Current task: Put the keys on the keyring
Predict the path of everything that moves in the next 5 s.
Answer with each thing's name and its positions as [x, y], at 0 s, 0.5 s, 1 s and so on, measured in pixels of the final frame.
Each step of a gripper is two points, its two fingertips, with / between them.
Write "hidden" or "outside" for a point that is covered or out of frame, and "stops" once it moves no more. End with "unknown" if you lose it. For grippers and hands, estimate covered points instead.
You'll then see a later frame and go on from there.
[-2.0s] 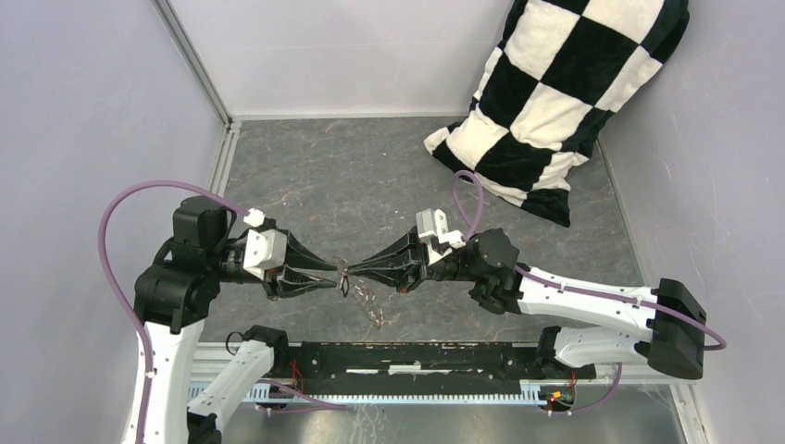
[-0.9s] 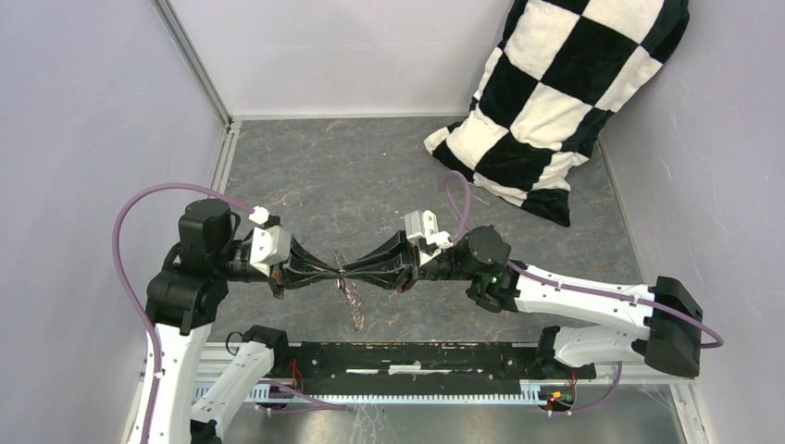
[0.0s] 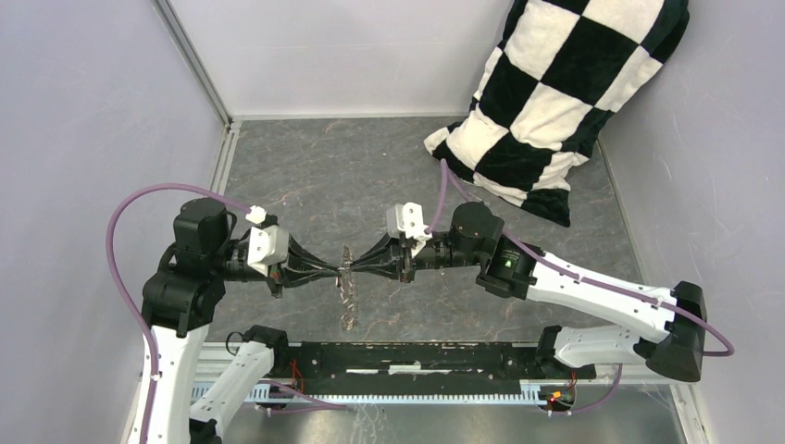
large metal keyring with small loops: [347, 288] [350, 291] [349, 288] [339, 274] [339, 267] hidden [336, 277] [343, 287] [332, 285] [331, 294] [347, 291]
small black-headed key: [339, 281] [338, 283] [339, 278] [339, 268] [339, 263] hidden [332, 272] [331, 277] stops
robot's left gripper: [339, 270]/[339, 270] [338, 274]/[338, 274] [339, 261]/[339, 261] [337, 250]/[337, 250] [336, 250]/[336, 250] [337, 253]/[337, 253] [334, 261]/[334, 261] [333, 269]/[333, 269] [331, 274]/[331, 274] stops
robot's right gripper: [351, 266]/[351, 265] [349, 255]/[350, 241] [363, 271]/[366, 242] [339, 274]/[343, 261] [349, 257]/[349, 257] [351, 258]/[351, 258] [346, 289]/[352, 258] [343, 274]/[343, 254] [331, 278]/[329, 262] [330, 273]/[330, 271] [331, 272]/[331, 272]

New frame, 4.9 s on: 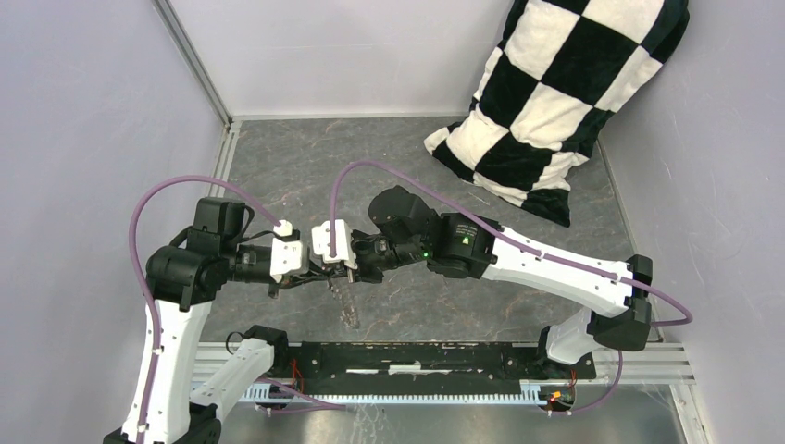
large metal keyring with small loops: [343, 293] [364, 280] [333, 292] [332, 296] [344, 285] [353, 282] [353, 281] [352, 282] [358, 292] stops
small black-headed key: [330, 283] [353, 280] [333, 276] [334, 278] [337, 280] stops
robot's left gripper: [330, 276]/[330, 276] [332, 265]/[332, 278] [339, 262]/[339, 266] [337, 270]/[337, 270] [337, 273]/[337, 273] [336, 270]/[336, 275] [335, 264]/[335, 273] [333, 265]/[333, 271] [336, 267]/[336, 270] [336, 270]/[336, 273] [336, 275]/[336, 275]
robot's right gripper: [331, 273]/[331, 273] [352, 272]/[352, 272] [342, 266]/[342, 266] stops

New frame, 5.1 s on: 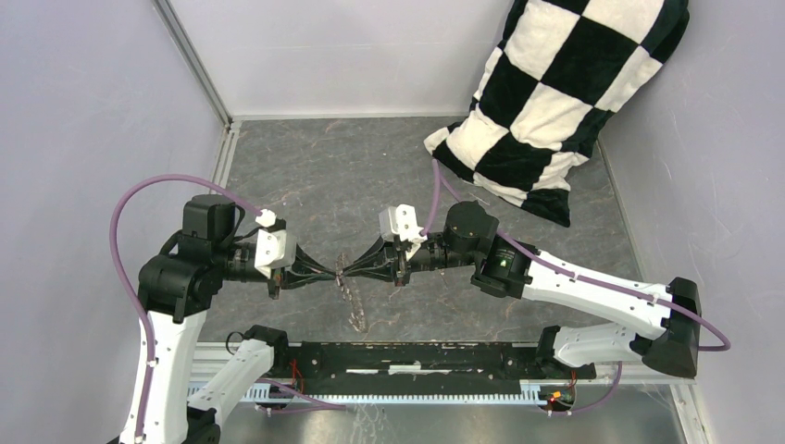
robot's left gripper: [336, 275]/[336, 275] [336, 277]/[336, 277] [335, 279]/[335, 279] [335, 283]/[335, 283] [333, 273]/[333, 288] [337, 253]/[337, 270] [341, 254]/[341, 268] [341, 265]/[341, 265] [337, 272]/[337, 272] stops
robot's right gripper: [343, 269]/[343, 269] [343, 270]/[343, 270] [344, 269]/[344, 269] [346, 261]/[346, 261] [347, 258]/[347, 258] [349, 259]/[349, 259] [347, 261]/[347, 261] [343, 261]/[343, 261] [335, 251]/[336, 219] [343, 269]/[340, 252] [339, 273]/[337, 263]

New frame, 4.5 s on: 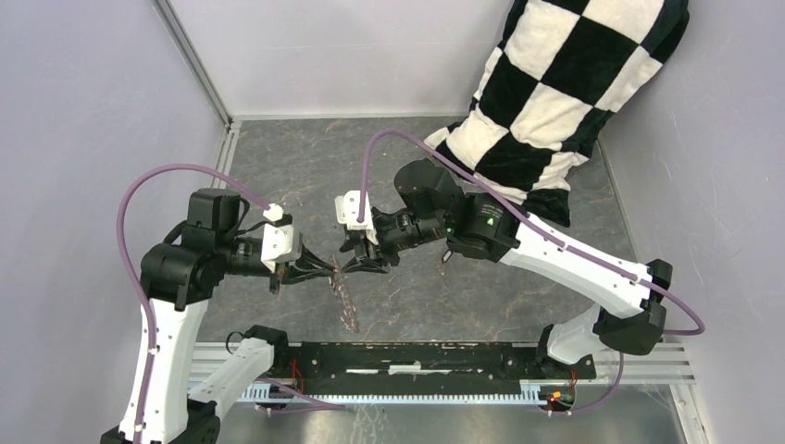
large metal keyring with small loops: [345, 294] [340, 291] [336, 285] [354, 282] [352, 279] stops
small black-headed key: [331, 281] [330, 281] [329, 280] [344, 270] [340, 266] [340, 264] [340, 266] [341, 265] [341, 267] [337, 272] [344, 264]
robot's left gripper: [335, 272]/[335, 272] [335, 270]/[335, 270] [332, 264]/[332, 271] [332, 254]/[333, 268] [336, 252]/[336, 262] [336, 256]/[336, 259] [335, 255]/[335, 264] [337, 256]/[337, 256] [335, 262]/[335, 262] [335, 265]/[335, 265] [334, 258]/[334, 259]
robot's right gripper: [343, 269]/[340, 252] [338, 273]/[337, 263] [334, 265]/[334, 265] [349, 260]/[349, 260] [347, 256]/[347, 256] [346, 252]/[346, 252] [347, 254]/[347, 254] [347, 254]/[347, 254] [347, 256]/[347, 256] [346, 258]/[346, 258] [349, 248]/[349, 248]

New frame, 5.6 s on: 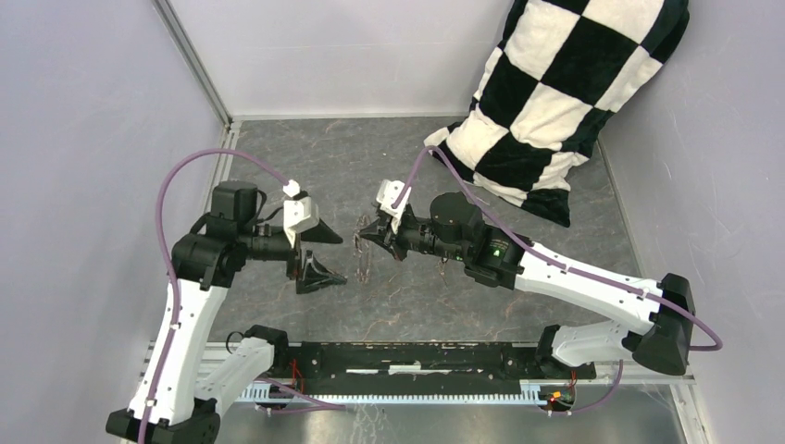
large metal keyring with small loops: [363, 250] [359, 236] [369, 226] [392, 229] [376, 223] [373, 214] [371, 224] [377, 246] [374, 264] [378, 259] [378, 258]
small black-headed key: [357, 242] [352, 219] [354, 211] [388, 216] [373, 211] [366, 203] [376, 217] [399, 238] [400, 277] stops
robot's left gripper: [342, 244]/[346, 280] [347, 252]/[352, 289] [377, 246]/[379, 263] [370, 244]/[370, 244] [370, 241]/[378, 277] [347, 207]/[371, 236] [357, 214]/[366, 225] [356, 230]/[356, 230] [346, 250]/[346, 250] [351, 244]/[351, 244] [343, 244]/[343, 244]
robot's right gripper: [361, 231]/[361, 231] [361, 204]/[361, 204] [357, 195]/[357, 195] [392, 203]/[392, 203] [389, 201]/[389, 201] [379, 192]/[379, 192] [383, 189]/[383, 189] [393, 195]/[397, 190] [379, 211]/[399, 175] [358, 261]/[367, 221] [358, 247]/[359, 244]

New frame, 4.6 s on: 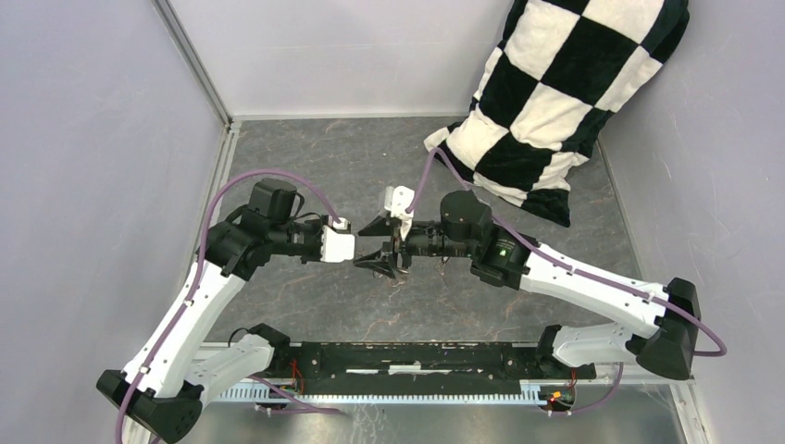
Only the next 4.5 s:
large metal keyring with small loops: [379, 258] [378, 257] [379, 255] [379, 254] [372, 254] [368, 253] [366, 251] [365, 251] [365, 251] [357, 257]
robot's left gripper: [349, 245]/[349, 245] [343, 244]/[343, 244] [343, 238]/[342, 253] [348, 240]/[350, 262] [339, 225]/[347, 248] [341, 229]/[347, 250] [332, 224]/[336, 232] [338, 237]/[338, 237] [336, 239]/[336, 239] [337, 250]/[337, 250]
robot's right gripper: [355, 258]/[359, 233] [363, 257]/[366, 239] [378, 245]/[378, 245] [387, 252]/[387, 252] [380, 251]/[380, 251] [375, 247]/[375, 247] [374, 245]/[374, 245] [374, 247]/[374, 247] [376, 243]/[376, 242] [375, 244]/[376, 237]

